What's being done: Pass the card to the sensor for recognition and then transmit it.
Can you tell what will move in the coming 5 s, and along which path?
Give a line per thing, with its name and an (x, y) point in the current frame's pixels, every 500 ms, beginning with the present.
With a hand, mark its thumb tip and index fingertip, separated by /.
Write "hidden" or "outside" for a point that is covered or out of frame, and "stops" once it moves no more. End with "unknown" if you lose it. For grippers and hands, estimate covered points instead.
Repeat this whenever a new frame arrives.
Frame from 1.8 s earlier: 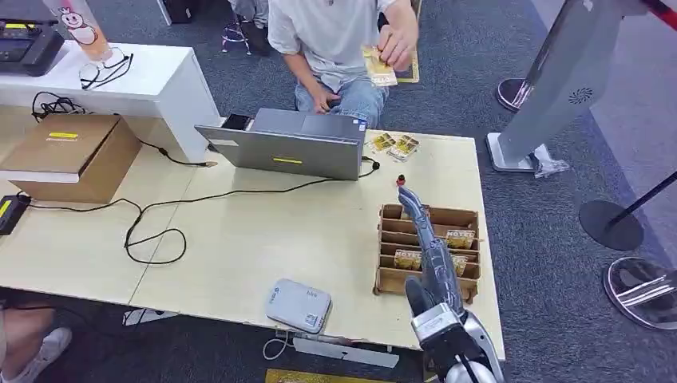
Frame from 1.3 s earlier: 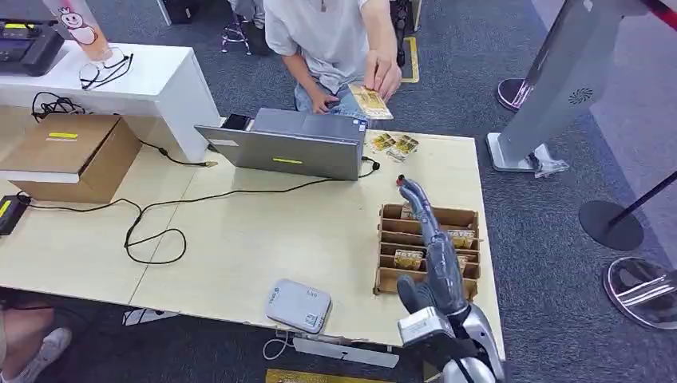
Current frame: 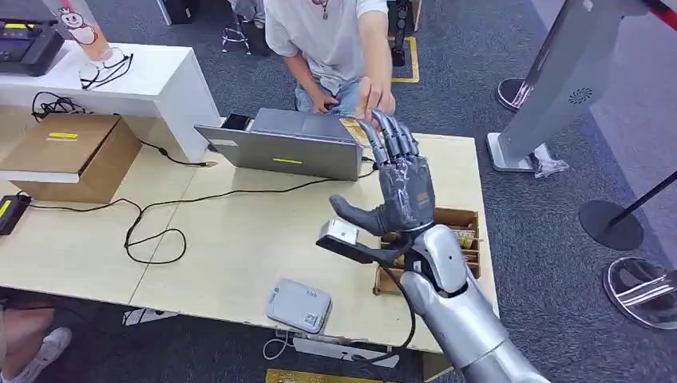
yellow hotel card: (362, 131) (356, 151) (350, 170) (349, 175) (353, 168) (356, 167) (352, 169) (337, 181) (311, 210) (295, 247) (291, 268)
robot hand: (333, 199)/(359, 121) (340, 200)/(356, 123) (346, 201)/(352, 125) (350, 194)/(351, 135) (352, 178)/(353, 156) (352, 171)/(355, 158) (350, 172)/(354, 159) (335, 186)/(341, 167) (312, 214)/(317, 190) (299, 249)/(303, 221) (296, 270)/(299, 240)
human hand on the right: (360, 115)/(368, 120) (354, 133)/(364, 139) (348, 151)/(359, 157) (347, 156)/(358, 162) (349, 151)/(359, 154) (344, 89)/(346, 87) (316, 20)/(309, 8) (316, 75)/(310, 82) (319, 90)/(315, 101) (313, 90)/(308, 100) (309, 91)/(304, 101)
human hand on the left: (337, 102)/(327, 113) (337, 102)/(327, 113) (337, 102)/(327, 113) (337, 102)/(327, 113) (337, 102)/(327, 113) (337, 102)/(327, 113) (336, 102)/(328, 112) (329, 95)/(323, 105) (330, 95)/(324, 105) (325, 93)/(319, 102) (320, 93)/(315, 102)

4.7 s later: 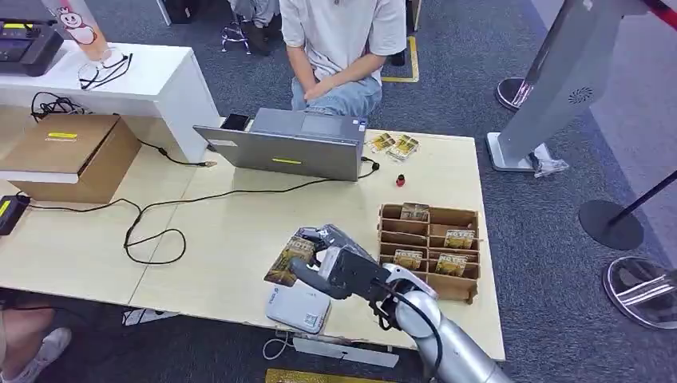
yellow hotel card: (290, 261) (291, 272) (292, 282) (295, 290) (300, 290) (300, 292) stops
robot hand: (295, 263)/(298, 234) (296, 274)/(299, 244) (297, 284)/(301, 255) (298, 292)/(303, 263) (304, 293)/(307, 263) (303, 295)/(304, 266) (302, 297)/(301, 269) (301, 298)/(298, 272) (302, 299)/(296, 274) stops

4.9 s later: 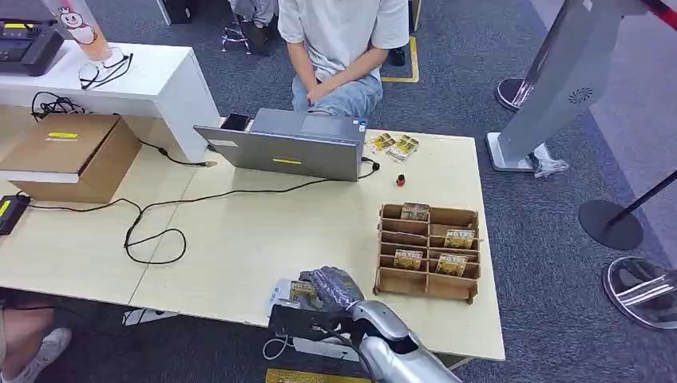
yellow hotel card: (303, 296) (300, 297) (298, 298) (296, 299) (290, 299) (285, 299) (284, 299) (289, 298) (290, 296) (278, 291) (275, 282)
gray card reader: (297, 305) (297, 305) (297, 305) (297, 305) (295, 304) (294, 303) (295, 302) (299, 296) (302, 290) stops
robot hand: (307, 300)/(300, 276) (304, 301)/(297, 277) (301, 302)/(295, 278) (298, 303)/(293, 279) (291, 303)/(286, 280) (286, 303)/(281, 280) (285, 303)/(280, 280) (290, 302)/(285, 279) (292, 299)/(287, 277) (282, 296)/(276, 273) (279, 286)/(274, 263)

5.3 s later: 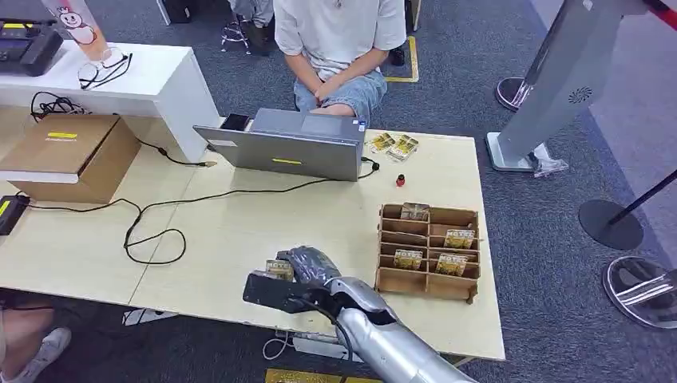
yellow hotel card: (278, 275) (292, 275) (298, 271) (301, 269) (301, 269) (296, 273) (291, 277) (290, 277) (279, 280) (282, 259) (298, 220)
robot hand: (282, 279)/(278, 256) (295, 278)/(291, 257) (299, 275)/(297, 254) (300, 273)/(300, 252) (300, 274)/(300, 252) (297, 277)/(295, 256) (293, 281)/(290, 259) (292, 281)/(290, 259) (282, 283)/(279, 262) (285, 262)/(285, 240) (299, 224)/(305, 201)
human hand on the right: (320, 90)/(316, 102) (320, 90)/(316, 102) (320, 90)/(316, 102) (320, 90)/(316, 102) (320, 90)/(316, 102) (320, 90)/(316, 102) (320, 90)/(316, 102) (320, 90)/(316, 102) (320, 90)/(316, 102) (322, 79)/(317, 92) (332, 39)/(320, 60)

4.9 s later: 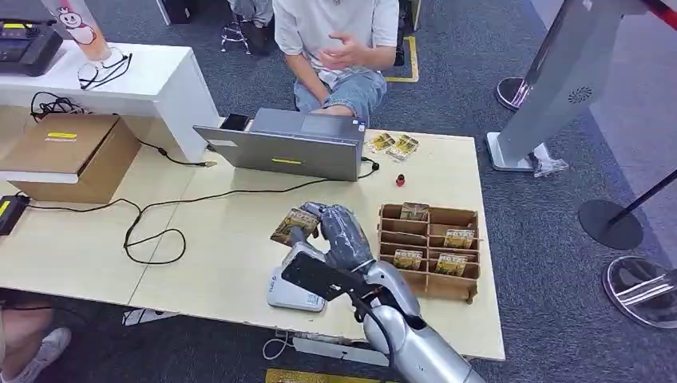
yellow hotel card: (295, 227) (309, 190) hidden hidden hidden hidden (304, 71) (297, 42) (319, 84) (330, 80) hidden
robot hand: (296, 231)/(303, 207) (309, 195)/(317, 173) (319, 176)/(324, 156) (326, 168)/(327, 148) (333, 160)/(329, 141) (326, 166)/(326, 122) (312, 175)/(324, 105) (309, 183)/(333, 109) (326, 204)/(355, 128) (344, 233)/(374, 157) (353, 257)/(381, 183)
human hand on the right: (330, 36)/(318, 53) (341, 53)/(326, 86) (343, 75)/(328, 109) (339, 100)/(326, 126) (335, 125)/(323, 143) (333, 120)/(328, 132) (318, 71)/(319, 81) (303, 45)/(305, 55) (317, 79)/(322, 90) (336, 91)/(343, 102) (364, 126)/(379, 139)
human hand on the left: (331, 96)/(325, 106) (333, 100)/(326, 109) (335, 103)/(327, 111) (335, 104)/(328, 112) (336, 106)/(329, 114) (336, 106)/(329, 114) (335, 104)/(329, 112) (327, 92)/(322, 102) (322, 85)/(318, 97) (330, 93)/(324, 104) (328, 97)/(322, 106)

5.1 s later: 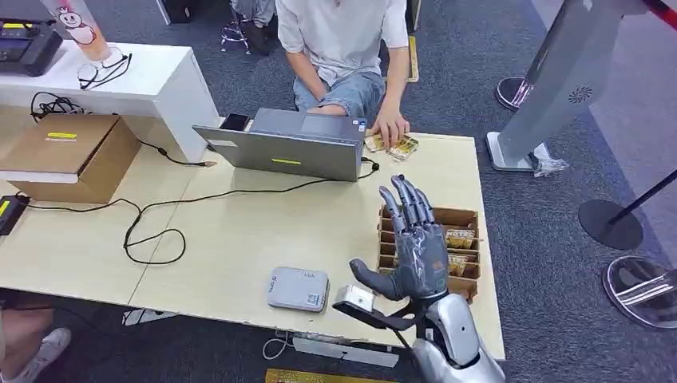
yellow hotel card: (379, 141) (382, 135) (394, 125) (391, 130) (389, 135) (387, 137) (387, 137) (388, 139) (389, 142) stops
yellow hotel card: (403, 147) (403, 147) (403, 147) (398, 144) (393, 140) (389, 139) (388, 138) (389, 140) (390, 143) stops
robot hand: (354, 262)/(382, 188) (357, 269)/(383, 198) (360, 273)/(386, 203) (374, 269)/(393, 203) (388, 264)/(399, 202) (394, 262)/(402, 202) (395, 259)/(403, 199) (399, 256)/(406, 197) (405, 256)/(412, 197) (411, 255)/(420, 196) (418, 254)/(428, 196)
human hand on the right: (369, 133)/(386, 146) (376, 127)/(389, 139) (395, 121)/(401, 132) (387, 127)/(398, 138) (380, 134)/(396, 143) (375, 135)/(393, 144) (377, 134)/(391, 145) (382, 136)/(393, 147) (385, 139)/(395, 149) (385, 141)/(398, 151) (385, 143)/(401, 152)

